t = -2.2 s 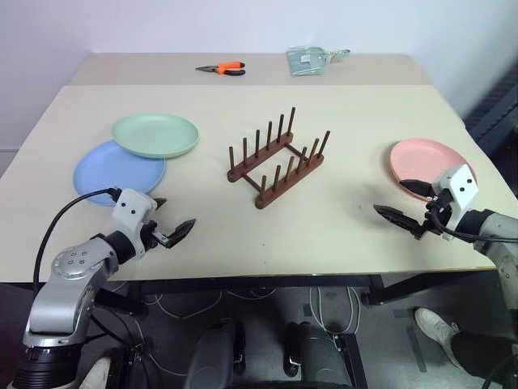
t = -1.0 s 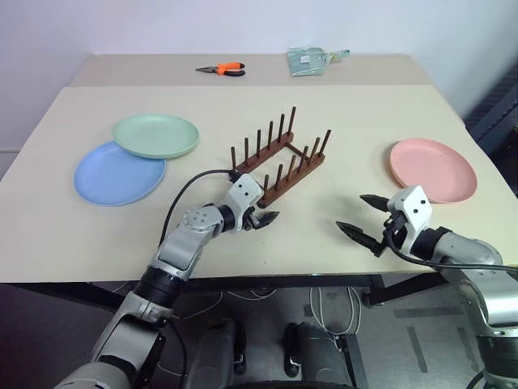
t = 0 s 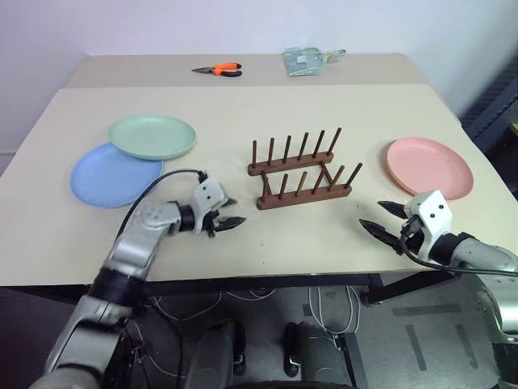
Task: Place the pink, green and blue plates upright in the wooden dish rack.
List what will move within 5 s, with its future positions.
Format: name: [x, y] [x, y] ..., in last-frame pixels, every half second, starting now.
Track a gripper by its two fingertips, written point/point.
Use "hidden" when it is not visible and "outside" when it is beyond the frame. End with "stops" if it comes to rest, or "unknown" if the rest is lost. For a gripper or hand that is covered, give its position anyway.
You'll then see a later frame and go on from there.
wooden dish rack: [302, 173] [306, 166] [300, 158] [298, 154] [299, 154] stops
pink plate: [430, 169] [433, 170] [428, 168] [428, 166] [414, 122] [382, 66] [368, 92] [353, 119] [354, 125] stops
green plate: [152, 137] [158, 135] [154, 137] [151, 138] [153, 138] [153, 137] [154, 136] [155, 136] [158, 134] [203, 103] [251, 73]
left gripper: [237, 201]/[247, 218] [264, 204]/[272, 210] [264, 197]/[271, 204] [263, 195]/[270, 203] [258, 198]/[264, 207] [223, 188]/[231, 192] [170, 154]/[185, 146] [117, 120]/[139, 100] [121, 147]/[131, 133] [162, 114]/[169, 107] [201, 76]/[205, 73]
right gripper: [377, 202]/[359, 219] [349, 191]/[342, 197] [378, 184]/[369, 191] [405, 178]/[396, 187] [402, 124]/[395, 132] [396, 45]/[385, 52] [412, 24]/[383, 44] [428, 4]/[382, 36] [335, 84]/[305, 128] [289, 110]/[270, 157] [264, 116]/[255, 157]

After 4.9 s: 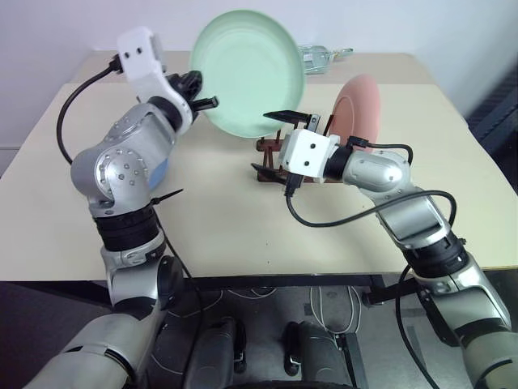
wooden dish rack: [304, 154] [300, 154] [300, 154] [294, 153] [295, 153] [295, 153] [297, 153] [298, 154] [294, 153] stops
pink plate: [355, 125] [350, 124] [350, 124] [342, 122] [344, 122] [344, 122] [347, 123] [349, 125] [345, 124] stops
green plate: [247, 74] [270, 71] [293, 28] [314, 88] [313, 94] [310, 104] [310, 120] [311, 122] [309, 122] stops
blue plate: [122, 170] [118, 172] [118, 170] [109, 173] [111, 173] [111, 173] [113, 172] [137, 152] [187, 107] [238, 62] [244, 63]
left gripper: [197, 76]/[201, 74] [216, 73]/[220, 70] [105, 102]/[136, 92] [219, 164]/[238, 180] [219, 169]/[238, 184] [215, 168]/[237, 184] [147, 172]/[173, 173] [81, 169]/[99, 148] [132, 116]/[143, 103] [183, 63]/[187, 58] [187, 98]/[197, 98]
right gripper: [263, 114]/[251, 164] [269, 121]/[271, 132] [296, 63]/[286, 68] [313, 80]/[308, 83] [312, 82]/[306, 85] [315, 82]/[301, 89] [309, 75]/[279, 110] [274, 80]/[254, 141] [256, 85]/[240, 140] [238, 89]/[227, 139] [241, 81]/[234, 110]

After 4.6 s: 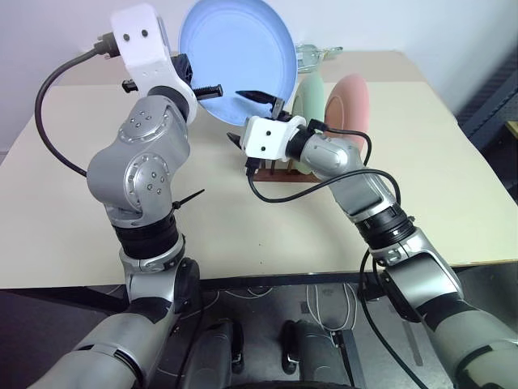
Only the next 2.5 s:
blue plate: [238, 62] [245, 64] [253, 66] [260, 86] [268, 117] [274, 122]
left gripper: [183, 62]/[187, 56] [189, 108]/[199, 109] [194, 154]/[211, 161] [201, 184]/[222, 196] [208, 189]/[228, 203] [202, 195]/[221, 209]
right gripper: [235, 92]/[227, 133] [243, 79]/[235, 105] [251, 66]/[244, 77] [257, 66]/[251, 67] [293, 80]/[280, 93] [398, 120]/[376, 141]

